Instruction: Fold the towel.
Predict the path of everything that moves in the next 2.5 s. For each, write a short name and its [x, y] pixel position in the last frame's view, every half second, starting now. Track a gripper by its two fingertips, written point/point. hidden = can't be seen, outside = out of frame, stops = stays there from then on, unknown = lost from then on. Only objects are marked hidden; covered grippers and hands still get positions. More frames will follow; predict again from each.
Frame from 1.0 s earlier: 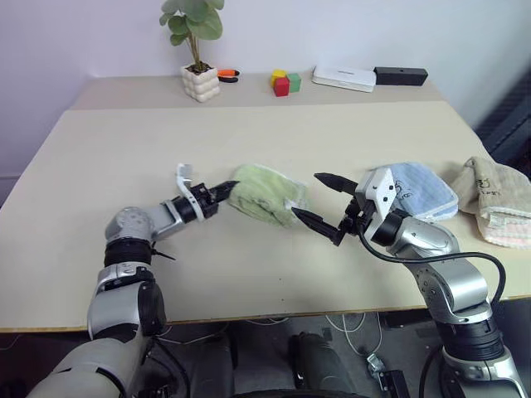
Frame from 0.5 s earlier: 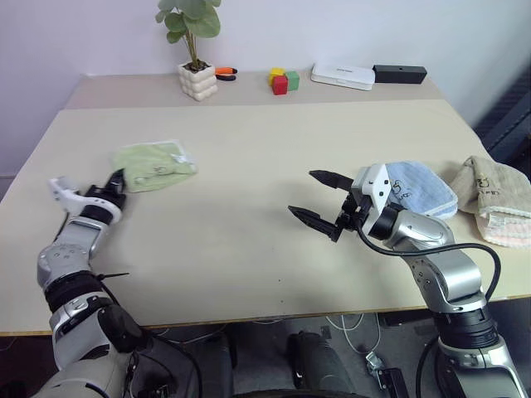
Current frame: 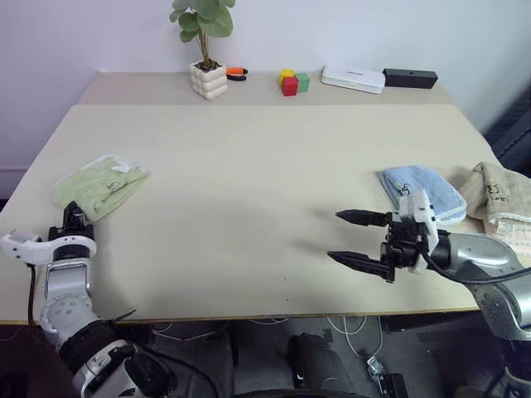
left gripper: [73, 201]/[75, 206] [100, 206]/[101, 210] [105, 205]/[109, 221] [130, 210]/[136, 233] [164, 192]/[176, 212] [197, 174]/[217, 191]
right gripper: [336, 214]/[327, 253] [335, 210]/[326, 249] [332, 207]/[322, 247] [333, 199]/[323, 240] [353, 183]/[339, 219] [373, 167]/[356, 199]

